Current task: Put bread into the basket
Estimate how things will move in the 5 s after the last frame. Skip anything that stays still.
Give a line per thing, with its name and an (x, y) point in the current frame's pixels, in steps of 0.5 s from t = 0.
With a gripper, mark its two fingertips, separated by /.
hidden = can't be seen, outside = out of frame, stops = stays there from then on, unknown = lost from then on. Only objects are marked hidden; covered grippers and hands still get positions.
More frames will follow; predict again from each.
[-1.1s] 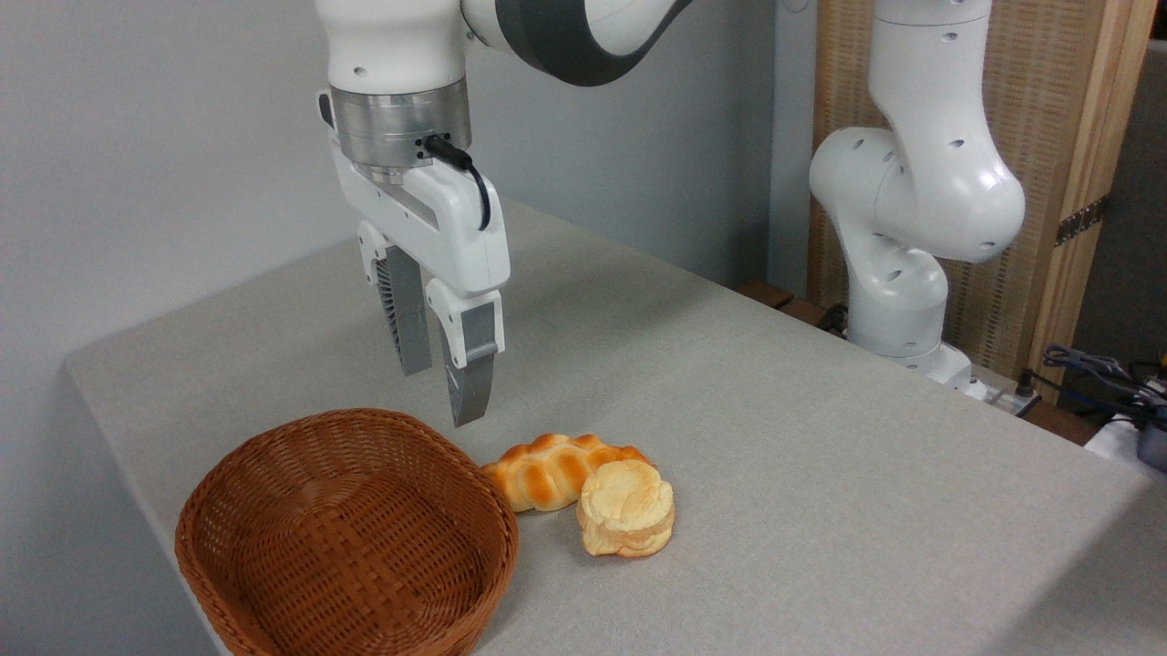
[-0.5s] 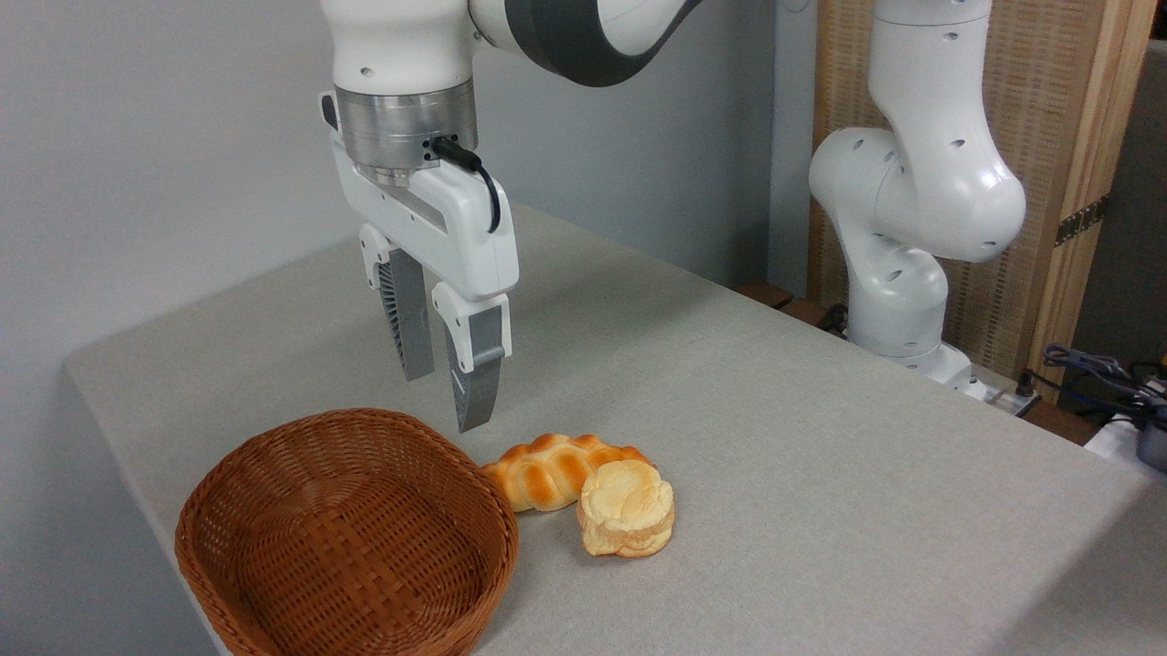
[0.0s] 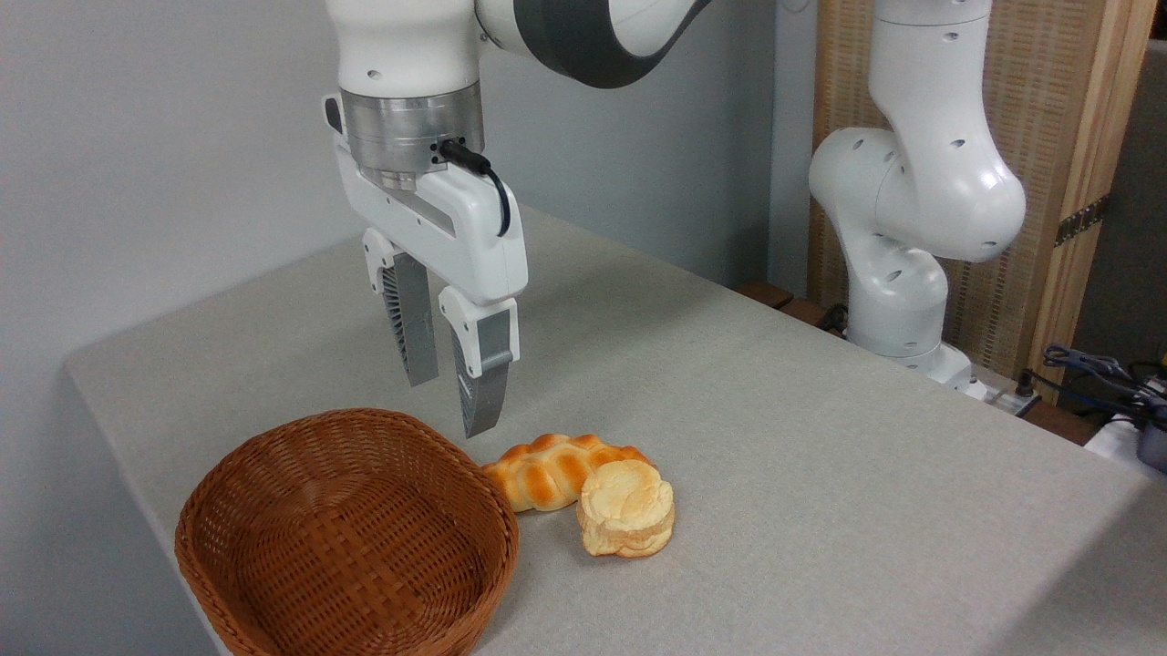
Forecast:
white gripper with gray fingers: (423, 379)/(481, 432) (427, 381)/(483, 432) (461, 379)/(516, 428) (487, 383)/(549, 434) (508, 388)/(564, 441) (529, 394)/(578, 449) (583, 430)/(629, 485) (602, 463)/(642, 519) (611, 476)/(651, 530) stops

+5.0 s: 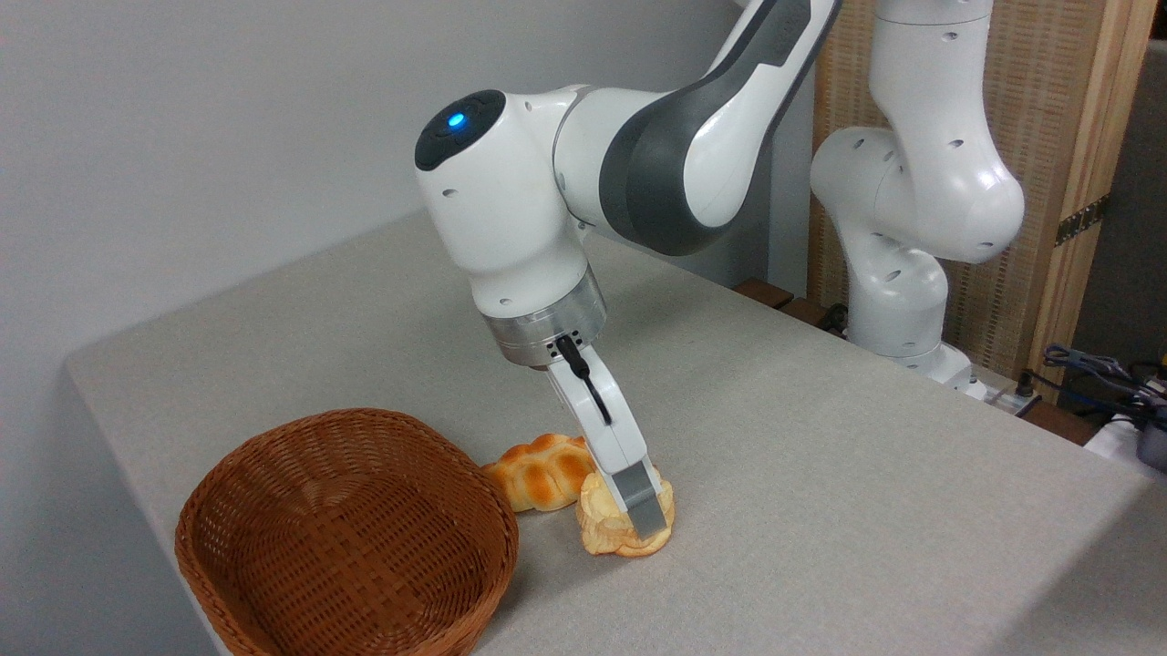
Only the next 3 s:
round pale bread bun: (625, 508) (613, 501) (532, 472) (403, 451) (336, 471) (308, 497) (281, 523)
white gripper with gray fingers: (613, 479)/(653, 534) (608, 480)/(632, 513) (527, 450)/(554, 484) (397, 429)/(430, 467) (356, 431)/(395, 474) (392, 414)/(444, 462) (429, 397)/(492, 450)

